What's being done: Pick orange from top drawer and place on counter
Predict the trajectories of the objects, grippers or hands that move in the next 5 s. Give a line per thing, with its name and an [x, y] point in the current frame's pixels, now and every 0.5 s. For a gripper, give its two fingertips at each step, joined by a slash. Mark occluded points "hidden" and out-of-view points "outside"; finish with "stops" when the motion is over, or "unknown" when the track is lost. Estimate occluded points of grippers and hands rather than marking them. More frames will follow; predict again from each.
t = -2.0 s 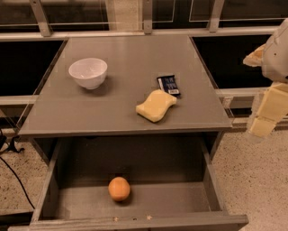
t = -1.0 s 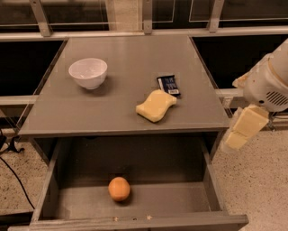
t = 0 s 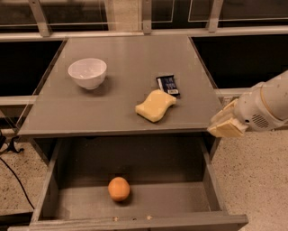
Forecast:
robot gripper: [211, 121]/[208, 129] [208, 125]/[206, 130] [206, 129]/[205, 131] [186, 138]/[185, 141] [166, 148]/[166, 151] [164, 154]/[163, 157] [157, 165]/[156, 169] [147, 171]/[146, 175] [141, 172]/[140, 176] [137, 173]/[137, 177] [135, 174]/[135, 178]

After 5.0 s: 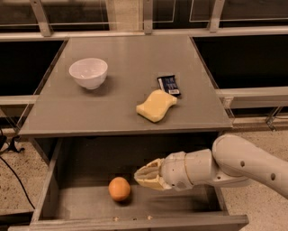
robot gripper: [135, 174]/[135, 178] [134, 176]/[134, 180] [134, 172]/[132, 186] [135, 166]/[131, 194] [140, 152]/[133, 211] [137, 149]/[129, 212] [128, 157]/[121, 201] [126, 160]/[118, 201] [123, 164]/[116, 202] [121, 167]/[115, 202] [118, 170]/[113, 203]

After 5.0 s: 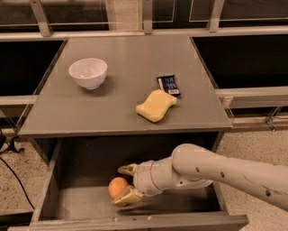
orange: [119, 189] [119, 187] [119, 187] [119, 185] [118, 179] [117, 173] [117, 171] [116, 164] [113, 148] [110, 129] [108, 113]
robot gripper: [118, 170]/[113, 203] [116, 173]/[112, 199] [116, 173]/[112, 199] [115, 171]/[111, 198] [114, 165]/[110, 193] [112, 159]/[109, 188] [112, 157]/[109, 186] [111, 150]/[108, 180] [108, 134]/[104, 164] [105, 115]/[101, 145] [104, 99]/[99, 127]

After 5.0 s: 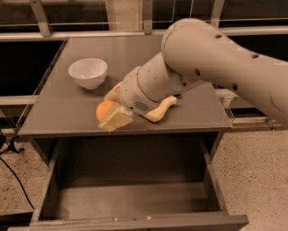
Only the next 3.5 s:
orange: [108, 113] [107, 107] [107, 103] [108, 100] [110, 99] stops
robot gripper: [104, 99]/[99, 127] [103, 93]/[97, 120] [104, 90]/[97, 115] [107, 88]/[98, 111] [109, 86]/[99, 109] stops

